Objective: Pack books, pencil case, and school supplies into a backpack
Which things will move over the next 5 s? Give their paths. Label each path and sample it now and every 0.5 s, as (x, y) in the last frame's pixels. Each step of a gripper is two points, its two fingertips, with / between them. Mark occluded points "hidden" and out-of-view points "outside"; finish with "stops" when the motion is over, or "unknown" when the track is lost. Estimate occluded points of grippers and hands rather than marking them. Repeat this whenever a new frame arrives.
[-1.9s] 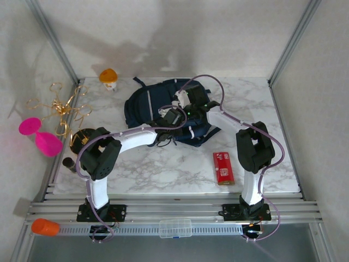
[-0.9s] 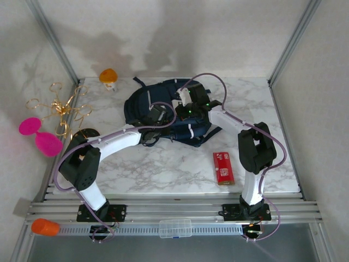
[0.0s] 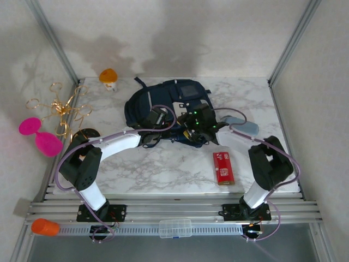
navy blue backpack: (170, 112) (170, 112) (166, 115) (167, 118) (168, 117) (165, 118) (161, 118) (162, 115) (162, 115) (163, 116) (170, 117)
left gripper: (168, 130)/(170, 133) (168, 130)/(170, 133) (171, 135)/(172, 138) (173, 138)/(174, 141) (171, 138)/(172, 142) (171, 139)/(172, 142) (172, 139)/(173, 142) (162, 139)/(163, 142) (164, 138)/(165, 141) (158, 138)/(159, 141) (153, 139)/(154, 142)
right gripper: (178, 120)/(187, 136) (177, 122)/(179, 130) (177, 120)/(180, 126) (181, 120)/(183, 124) (179, 119)/(184, 126) (174, 120)/(181, 130) (174, 117)/(177, 122) (175, 113)/(186, 121) (168, 125)/(178, 133) (171, 118)/(173, 123) (180, 112)/(182, 116)

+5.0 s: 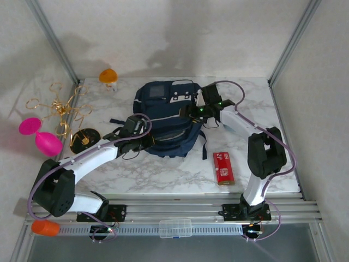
left gripper: (153, 139)/(154, 142) (156, 139)/(157, 142) (155, 137)/(156, 140) (158, 136)/(158, 139) (163, 137)/(162, 140) (165, 137)/(164, 140) (163, 136)/(162, 140) (159, 131)/(158, 135) (157, 128)/(157, 132) (158, 126)/(159, 132) (159, 125)/(162, 132)
right gripper: (180, 112)/(182, 116) (166, 123)/(177, 135) (168, 120)/(173, 126) (171, 118)/(173, 121) (175, 116)/(177, 120) (178, 115)/(180, 119) (178, 114)/(180, 118) (178, 113)/(179, 117) (186, 113)/(189, 118) (201, 113)/(207, 122) (216, 114)/(225, 125)

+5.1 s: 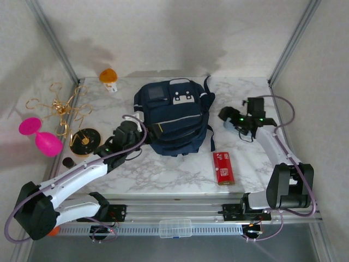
light blue pencil case: (241, 126) (241, 127) (238, 129) (231, 134) (230, 132) (228, 131) (225, 129) (222, 127) (216, 129) (214, 131) (211, 130)
left gripper: (159, 125)/(162, 132) (195, 132)/(198, 142) (217, 135)/(219, 145) (225, 133)/(226, 141) (224, 133)/(222, 142) (221, 133)/(219, 142) (210, 133)/(208, 143) (195, 133)/(191, 143) (181, 137)/(176, 145) (174, 135)/(171, 139) (173, 123)/(171, 126)
right gripper: (219, 114)/(228, 126) (236, 105)/(247, 118) (235, 112)/(248, 129) (235, 123)/(246, 141) (230, 126)/(241, 141) (227, 129)/(236, 141) (224, 129)/(233, 140) (221, 128)/(229, 138) (215, 130)/(223, 140) (212, 133)/(221, 142) (210, 131)/(219, 140)

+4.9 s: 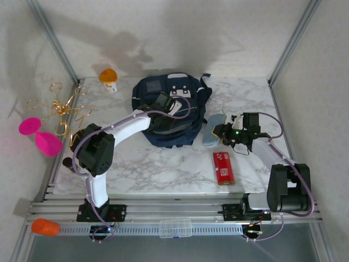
navy blue backpack: (171, 110) (176, 117) (181, 123) stops
light blue pencil case: (214, 130) (202, 130) (193, 130) hidden hidden hidden hidden hidden hidden hidden hidden
left gripper: (171, 124)/(168, 127) (180, 119)/(179, 122) (188, 114)/(188, 118) (188, 113)/(189, 116) (189, 111)/(190, 114) (189, 114)/(189, 124) (170, 124)/(166, 143) (165, 129)/(161, 147) (165, 132)/(161, 146) (164, 130)/(160, 144) (164, 130)/(160, 140)
right gripper: (212, 132)/(221, 141) (203, 128)/(210, 137) (195, 124)/(202, 133) (194, 124)/(200, 132) (194, 123)/(199, 131) (205, 126)/(213, 135) (184, 141)/(187, 152) (173, 146)/(176, 156) (166, 146)/(172, 157) (164, 144)/(168, 152) (170, 149)/(172, 154)

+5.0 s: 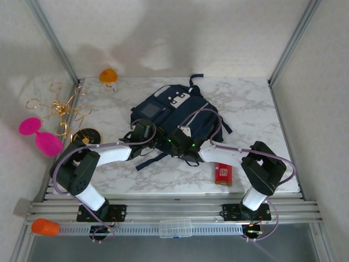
navy blue backpack: (178, 123) (179, 119) (179, 118) (179, 118) (178, 118) (178, 116) (182, 116) (182, 116) (182, 116) (179, 116) (178, 116)
left gripper: (164, 130)/(160, 140) (162, 124)/(160, 129) (171, 126)/(163, 143) (175, 130)/(170, 144) (173, 129)/(170, 133) (167, 122)/(165, 127) (158, 112)/(155, 119) (164, 126)/(156, 144) (164, 127)/(158, 140) (156, 117)/(149, 132) (152, 115)/(145, 128)
right gripper: (170, 149)/(172, 154) (179, 152)/(182, 157) (176, 152)/(178, 157) (176, 152)/(179, 157) (185, 149)/(187, 154) (181, 147)/(184, 151) (166, 147)/(168, 152) (167, 148)/(170, 152) (167, 148)/(170, 152) (176, 146)/(179, 150) (183, 143)/(185, 147)

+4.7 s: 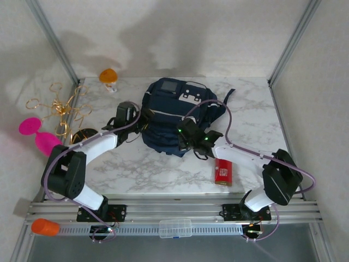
navy blue backpack: (178, 116) (177, 117) (176, 118) (175, 118) (173, 115) (171, 113) (171, 113) (172, 113) (173, 113) (177, 111) (182, 110)
left gripper: (153, 113)/(145, 128) (151, 117)/(145, 128) (149, 121)/(145, 128) (147, 123)/(144, 127) (144, 117)/(144, 122) (140, 112)/(141, 116) (142, 111)/(142, 118) (153, 117)/(150, 127) (164, 123)/(159, 133) (168, 120)/(165, 126) (169, 115)/(167, 121)
right gripper: (179, 145)/(182, 149) (185, 142)/(187, 146) (190, 139)/(193, 143) (195, 134)/(197, 139) (198, 123)/(200, 127) (198, 118)/(201, 123) (197, 112)/(200, 121) (191, 109)/(197, 117) (187, 107)/(194, 114) (191, 109)/(194, 113) (191, 111)/(195, 115)

